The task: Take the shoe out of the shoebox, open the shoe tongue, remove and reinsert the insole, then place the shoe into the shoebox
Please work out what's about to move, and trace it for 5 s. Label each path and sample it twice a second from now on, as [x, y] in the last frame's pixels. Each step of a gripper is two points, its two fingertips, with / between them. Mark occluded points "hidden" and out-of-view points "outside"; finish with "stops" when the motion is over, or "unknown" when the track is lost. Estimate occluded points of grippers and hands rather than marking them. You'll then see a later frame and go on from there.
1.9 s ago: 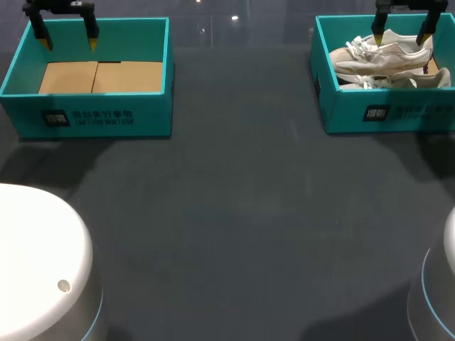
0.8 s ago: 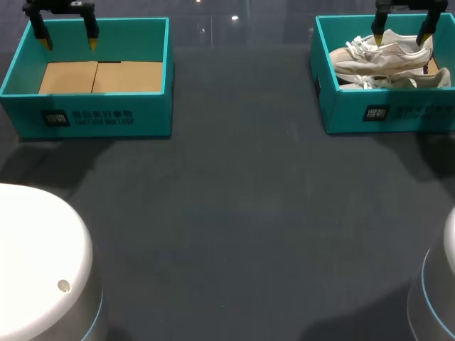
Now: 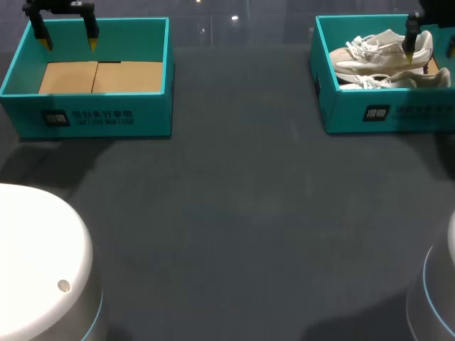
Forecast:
white sneaker: [395, 93] [395, 93] [395, 93] [395, 93] [395, 93] [395, 93] [395, 93] [395, 91] [396, 80] [403, 58] [413, 29]
robot's right gripper: [410, 63]/[446, 58] [422, 70]/outside [428, 76]/outside [431, 84]/[454, 82] [430, 90]/[454, 88] [426, 94]/outside [426, 100]/[451, 98] [438, 98]/[447, 97] [443, 86]/[451, 86] outside outside

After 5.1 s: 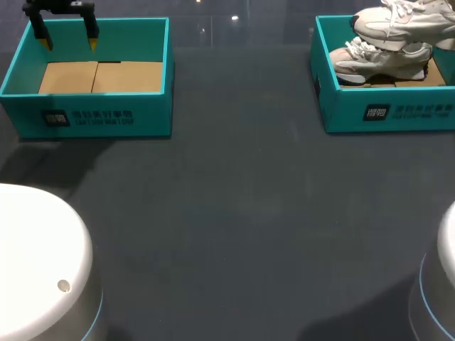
white sneaker: [415, 23] [402, 20] [390, 16] [385, 24] [365, 50] [323, 105] [301, 129] [278, 154] [257, 178] [238, 200] [228, 212]
robot's right gripper: outside outside outside outside [436, 54]/[445, 53] [397, 97]/[406, 96] [383, 113]/[393, 112] [336, 171]/[345, 170] [333, 175]/[342, 174] [300, 201]/[308, 200] [294, 208]/[302, 207]

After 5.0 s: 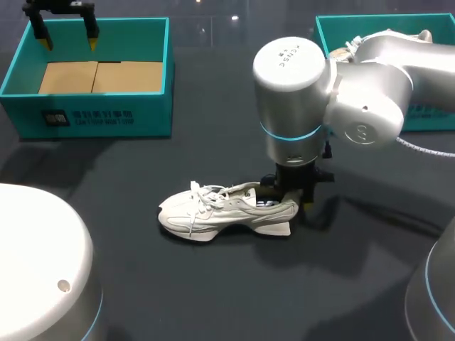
robot's right gripper: [294, 208]/[302, 207] [294, 213]/[302, 213] [286, 214]/[308, 214] [269, 193]/[309, 190] [290, 186]/[327, 180] [318, 191]/[340, 175] [348, 207]/[350, 184] [357, 210]/[355, 183] [362, 219]/[357, 192] [353, 222]/[350, 191] [348, 223]/[347, 193]

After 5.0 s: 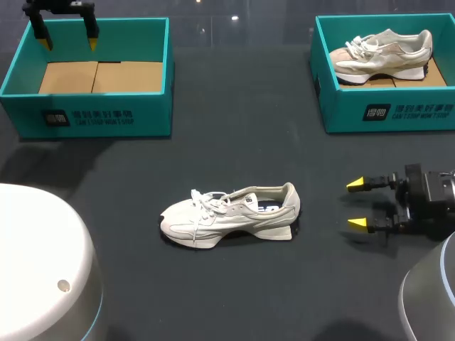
robot's left gripper: [54, 48]/[92, 48] [54, 48]/[92, 48] [54, 48]/[92, 48] [54, 48]/[92, 48] [54, 48]/[92, 48] [54, 48]/[92, 48] [54, 48]/[92, 48] [54, 48]/[92, 48] [54, 48]/[92, 48] [54, 48]/[92, 48] [70, 57]/[109, 53]
robot's right gripper: [348, 223]/[347, 193] [330, 224]/[329, 195] [314, 228]/[314, 198] [296, 231]/[296, 199] [284, 231]/[284, 199] [277, 229]/[275, 198] [272, 232]/[269, 201] [267, 234]/[264, 203] stops

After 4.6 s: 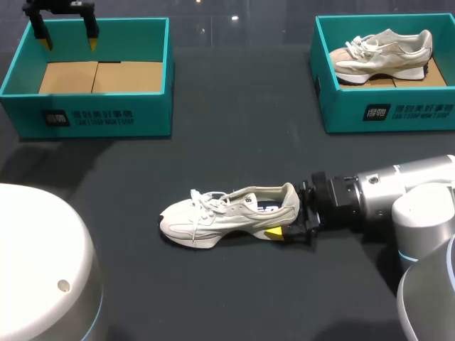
robot's left gripper: [55, 48]/[92, 48] [76, 59]/[116, 56] [117, 86]/[158, 84] [160, 114]/[201, 112] [186, 126]/[228, 124] [190, 144]/[234, 142] [203, 180]/[247, 180] [220, 194]/[261, 195] [227, 199]/[264, 202] [223, 203]/[258, 209] [218, 205]/[247, 211]

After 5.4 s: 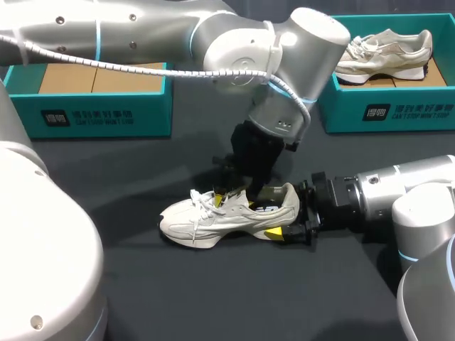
robot's left gripper: [219, 205]/[238, 208] [218, 197]/[233, 200] [227, 194]/[229, 195] [200, 195]/[202, 195] [170, 205]/[171, 205] [160, 216]/[167, 214] [151, 215]/[168, 212] [163, 191]/[183, 189] [190, 172]/[204, 175] [220, 165]/[220, 165] [224, 171]/[224, 171]

